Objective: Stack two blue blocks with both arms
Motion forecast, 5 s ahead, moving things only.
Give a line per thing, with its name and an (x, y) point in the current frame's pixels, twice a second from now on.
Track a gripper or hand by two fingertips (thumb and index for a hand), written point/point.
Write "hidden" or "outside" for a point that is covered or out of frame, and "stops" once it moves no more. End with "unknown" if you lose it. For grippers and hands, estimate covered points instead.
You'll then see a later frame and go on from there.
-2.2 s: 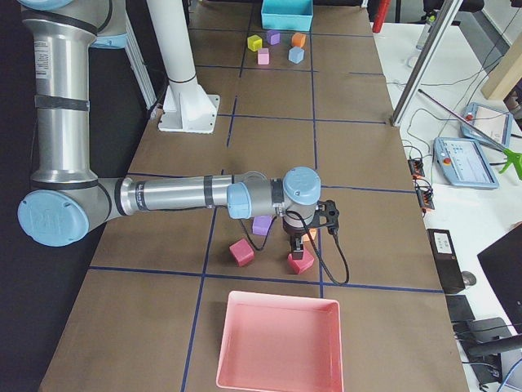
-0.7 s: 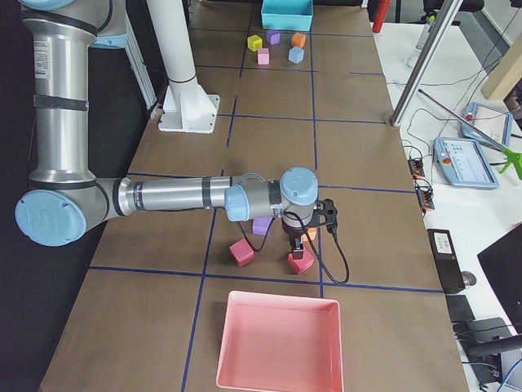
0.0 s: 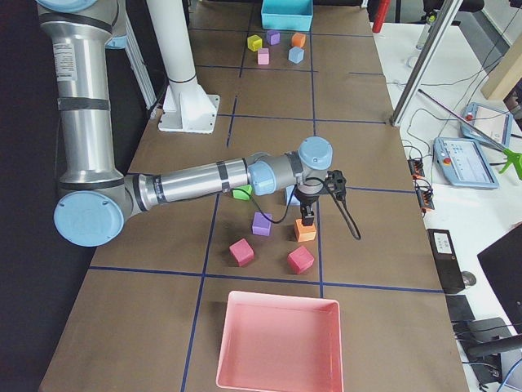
light blue block: (294, 195) (294, 195) (294, 195) (294, 195) (294, 195) (294, 195) (294, 172) (294, 148) (294, 125) (291, 120) (289, 117)
robot's right gripper: (301, 199)/(304, 223) (307, 175)/(313, 195) (308, 176)/(312, 195) (303, 184)/(306, 203) (299, 182)/(303, 202) (294, 187)/(298, 205) (294, 186)/(296, 198) (295, 153)/(297, 163) (294, 118)/(294, 127) (291, 110)/(290, 118) (288, 110)/(287, 118)

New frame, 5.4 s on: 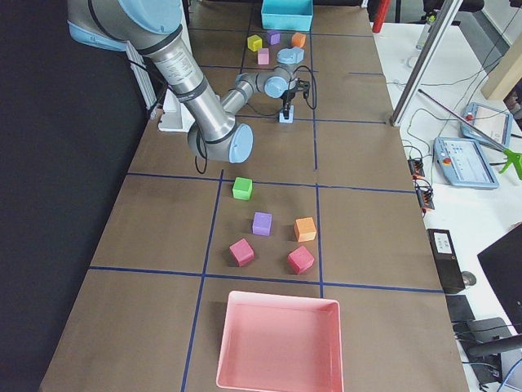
human hand: outside outside outside outside outside (504, 155)/(501, 169) (500, 159)/(497, 171) (496, 163)/(495, 171) stops
robot's left gripper: outside outside outside outside/(297, 0) (302, 20)/(294, 26) (301, 35)/(292, 40) (299, 40)/(290, 45) (300, 44)/(291, 49) (301, 46)/(292, 51) (300, 48)/(293, 52) (305, 48)/(301, 52)
robot's right gripper: (287, 111)/(287, 119) (288, 108)/(287, 120) (293, 96)/(291, 111) (303, 108)/(303, 125) (306, 144)/(309, 164) (304, 155)/(307, 174) stops

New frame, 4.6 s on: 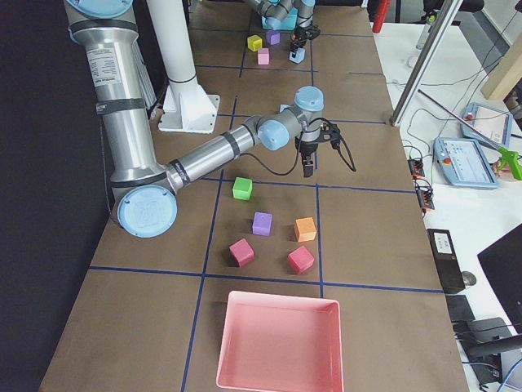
light blue block: (297, 55) (294, 65) (290, 75) (288, 85) (285, 96) (284, 103) stops
robot's left gripper: (300, 48)/(294, 52) (305, 49)/(302, 53) (293, 69)/(291, 74) (289, 88)/(287, 94) (286, 95)/(284, 102) (286, 97)/(284, 103) (288, 97)/(286, 103) (288, 98)/(287, 104) (289, 98)/(287, 105) (290, 94)/(287, 106) (296, 83)/(294, 94)
robot's right gripper: (304, 157)/(307, 176) (303, 158)/(305, 178) (302, 160)/(305, 180) (301, 164)/(303, 183) stops

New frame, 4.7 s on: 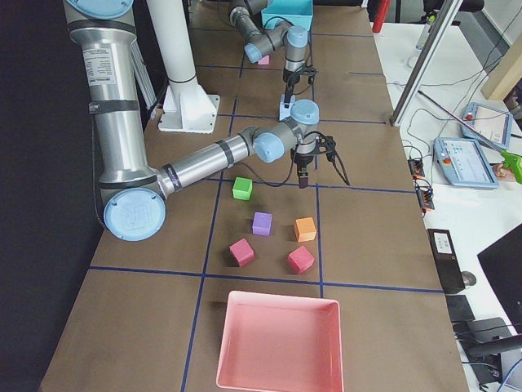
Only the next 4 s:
robot's left gripper: (291, 92)/(288, 103) (300, 71)/(297, 82) (303, 38)/(297, 46) (309, 6)/(301, 13) outside outside stops
robot's right gripper: (300, 167)/(302, 187) (300, 167)/(303, 187) (303, 173)/(307, 194) (300, 193)/(304, 217) (292, 222)/(297, 249) (288, 238)/(294, 265) stops

